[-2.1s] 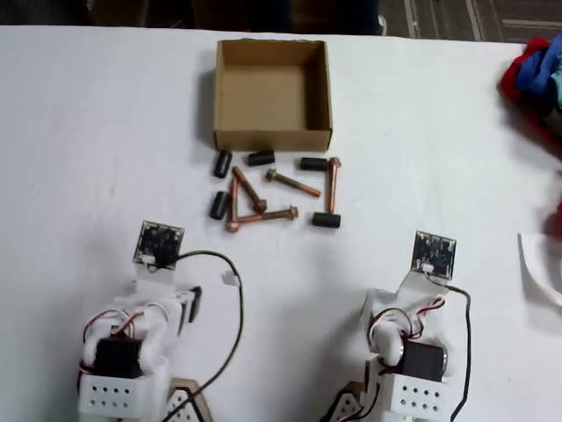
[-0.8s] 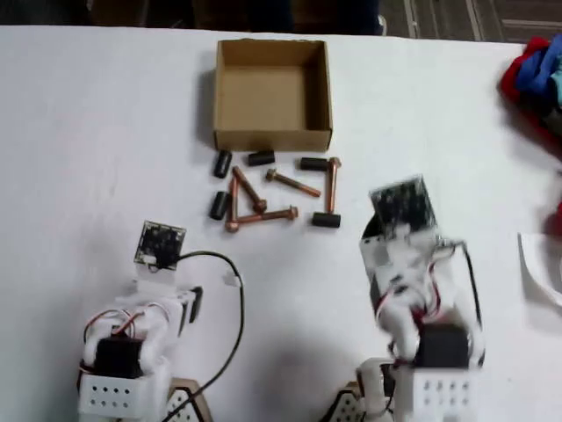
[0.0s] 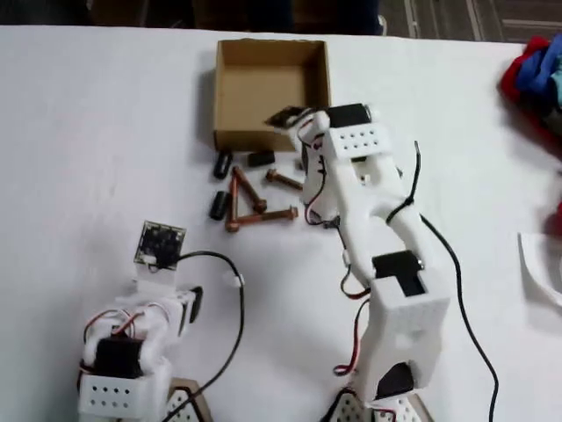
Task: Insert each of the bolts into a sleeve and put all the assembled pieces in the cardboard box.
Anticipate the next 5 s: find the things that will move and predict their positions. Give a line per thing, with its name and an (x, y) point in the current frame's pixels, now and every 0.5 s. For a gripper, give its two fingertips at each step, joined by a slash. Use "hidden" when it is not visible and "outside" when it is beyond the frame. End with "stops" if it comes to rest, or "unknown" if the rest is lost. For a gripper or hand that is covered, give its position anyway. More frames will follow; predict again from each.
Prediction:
left gripper: (167, 286)/(175, 287) (167, 286)/(175, 287) (167, 286)/(175, 287) (167, 286)/(175, 287) (139, 263)/(164, 259) (105, 234)/(150, 224) (134, 221)/(185, 218) (186, 206)/(222, 209) (213, 200)/(240, 208) (215, 207)/(235, 214) (217, 214)/(230, 220)
right gripper: (323, 213)/(339, 195) (326, 231)/(335, 209) (324, 228)/(330, 213) (340, 233)/(348, 219) (350, 245)/(360, 232) (359, 260)/(370, 248) (373, 276)/(385, 264) (373, 284)/(385, 273) stops

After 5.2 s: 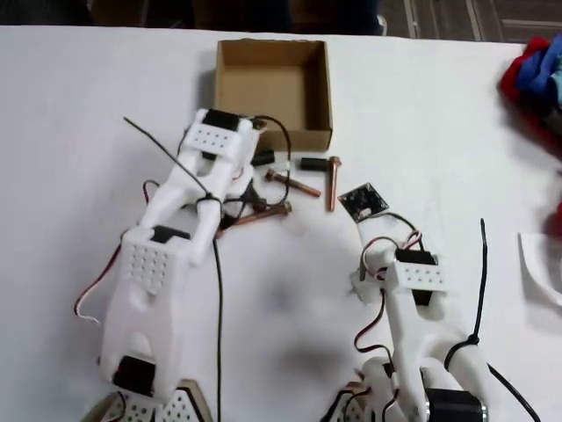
copper bolt: (227, 215) (235, 217) (218, 279) (218, 288) (218, 288) (217, 289) (211, 288) (207, 268) (200, 250) stops
left gripper: (218, 217)/(228, 222) (219, 217)/(224, 226) (205, 274)/(206, 283) (201, 280)/(203, 305) (202, 281)/(217, 304) (201, 287)/(228, 306) (197, 300)/(225, 309) (190, 280)/(217, 281) (186, 263)/(212, 257) (185, 254)/(203, 250) (186, 259)/(199, 252)

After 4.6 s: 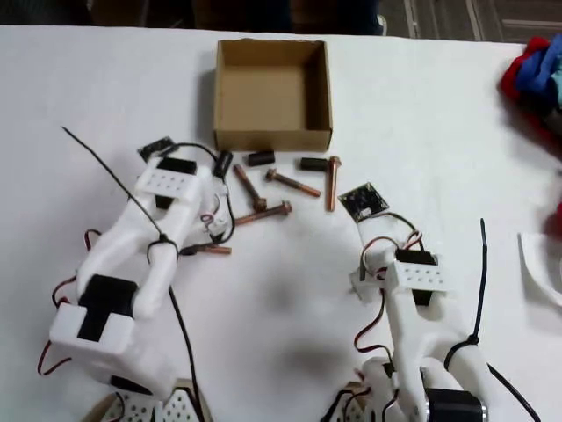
copper bolt: (200, 248) (199, 253) (200, 251) (200, 249) (205, 244) (214, 247) (215, 244) (214, 243) (212, 241) stops
left gripper: (184, 252)/(200, 249) (186, 260)/(198, 253) (191, 254)/(202, 251) (195, 247)/(205, 249) (201, 238)/(212, 245) (200, 242)/(227, 259) (204, 229)/(228, 245) (205, 224)/(229, 240) (206, 219)/(230, 235) (207, 219)/(228, 233) (207, 221)/(223, 232)

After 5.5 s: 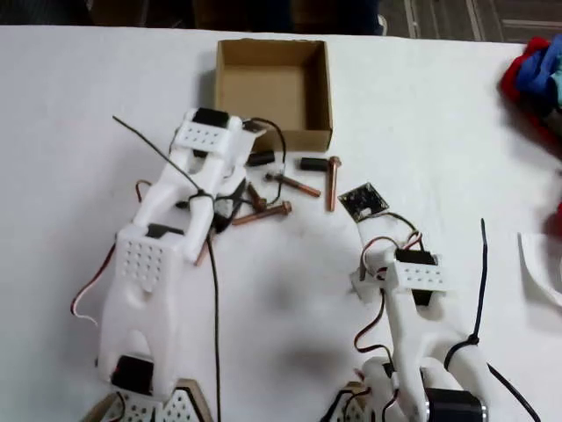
copper bolt: (210, 237) (198, 211) (185, 186) (225, 151) (252, 140) (275, 140) (287, 145) (287, 153) (292, 159) (297, 167) (305, 179)
left gripper: (207, 224)/(218, 231) (194, 202)/(205, 205) (180, 179)/(192, 178) (212, 133)/(231, 138) (234, 129)/(255, 132) (255, 130)/(276, 132) (266, 133)/(288, 135) (266, 140)/(287, 143) (272, 146)/(293, 150) (283, 154)/(309, 161) (303, 162)/(340, 177)
right gripper: (373, 284)/(385, 273) (354, 266)/(367, 258) (335, 249)/(350, 243) (302, 200)/(321, 195) (301, 199)/(321, 193) (296, 196)/(316, 190) stops

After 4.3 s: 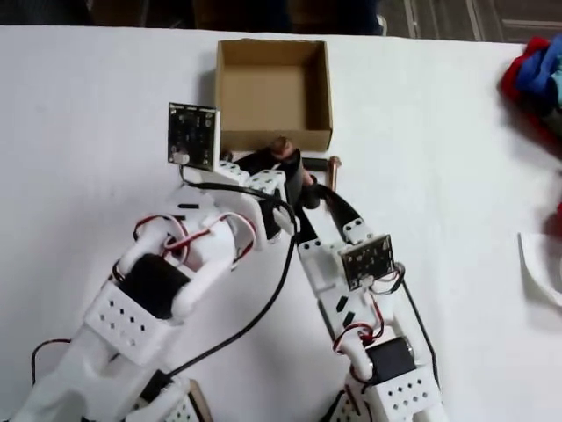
black sleeve: (309, 193) hidden hidden (318, 200) (332, 195) (338, 169) hidden (310, 69) (309, 79) (308, 86) (312, 98)
copper bolt: (294, 163) (302, 175) (310, 186) (318, 198) (332, 191) (337, 135) (329, 14) (311, 70) (309, 79) (308, 88) (312, 100)
left gripper: (275, 150)/(296, 155) (295, 159)/(328, 171) (314, 167)/(359, 186) (245, 142)/(295, 149) (178, 171)/(212, 174) (145, 232)/(159, 235) (145, 238)/(161, 241) (149, 239)/(166, 244) stops
right gripper: (299, 193)/(319, 187) (299, 194)/(319, 188) (299, 194)/(320, 188) (307, 197)/(327, 192) (321, 191)/(342, 188) (325, 141)/(346, 138) (319, 17)/(339, 14) (305, 69)/(321, 67) (304, 77)/(320, 75) (302, 85)/(320, 83) (307, 85)/(329, 82)

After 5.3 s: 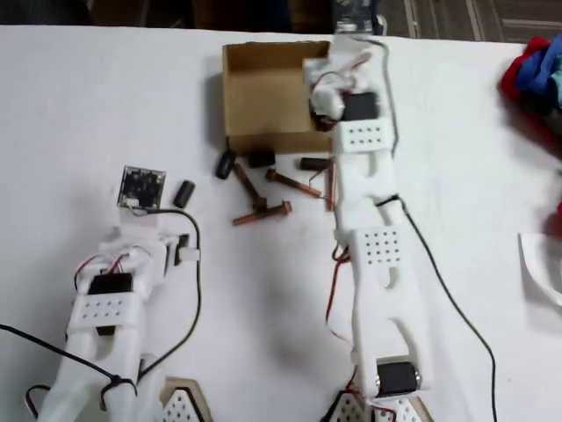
black sleeve: (320, 108) (320, 105) (306, 107) stops
copper bolt: (321, 111) (321, 109) (306, 109) stops
cardboard box: (282, 98) (282, 98) (269, 94) stops
left gripper: (149, 239)/(166, 244) (149, 239)/(166, 244) (150, 239)/(167, 244) (138, 233)/(155, 236) (25, 258)/(38, 248) outside outside outside outside outside (12, 262)/(25, 251)
right gripper: (317, 76)/(339, 74) (356, 114)/(372, 114) (336, 114)/(353, 114) (371, 93)/(388, 94) (227, 140)/(243, 131) (179, 203)/(197, 187) (184, 205)/(199, 187) (193, 225)/(201, 195) (201, 219)/(207, 200) (200, 215)/(210, 201) (234, 191)/(247, 180)

